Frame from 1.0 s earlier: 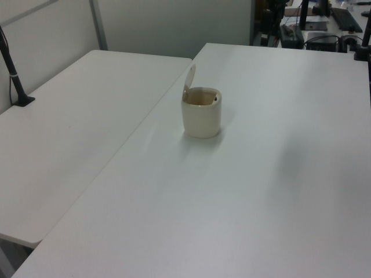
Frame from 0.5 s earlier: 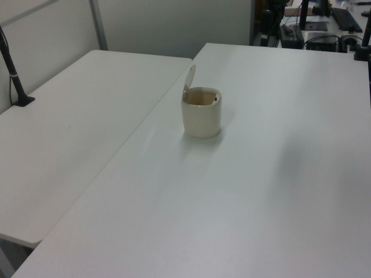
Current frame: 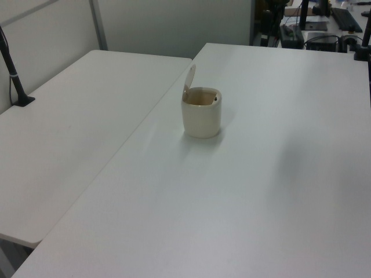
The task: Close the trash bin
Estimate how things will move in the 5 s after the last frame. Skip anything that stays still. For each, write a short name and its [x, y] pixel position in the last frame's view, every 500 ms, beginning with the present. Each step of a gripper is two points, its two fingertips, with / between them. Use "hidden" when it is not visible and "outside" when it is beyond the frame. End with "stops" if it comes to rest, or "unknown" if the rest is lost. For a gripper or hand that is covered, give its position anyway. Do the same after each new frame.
cream trash bin lid: [190, 82] [190, 82] [190, 82] [190, 82] [190, 82] [190, 82] [190, 82] [190, 82] [194, 83] [198, 90] [201, 95]
gripper: [273, 37]/[264, 47] [273, 39]/[264, 49] [259, 47]/[253, 54] [229, 49]/[229, 49] [203, 50]/[203, 49] [183, 58]/[182, 57] [182, 65]/[181, 65] [186, 68]/[186, 68] [195, 70]/[194, 70] [203, 83]/[203, 83] [207, 93]/[207, 93]

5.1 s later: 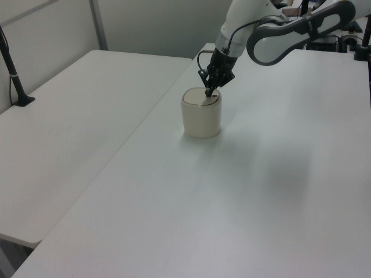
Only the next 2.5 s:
gripper: [208, 95]/[207, 95] [208, 97]/[208, 97] [222, 88]/[215, 89] [251, 57]/[227, 61] [279, 37]/[259, 43] [279, 34]/[266, 41]

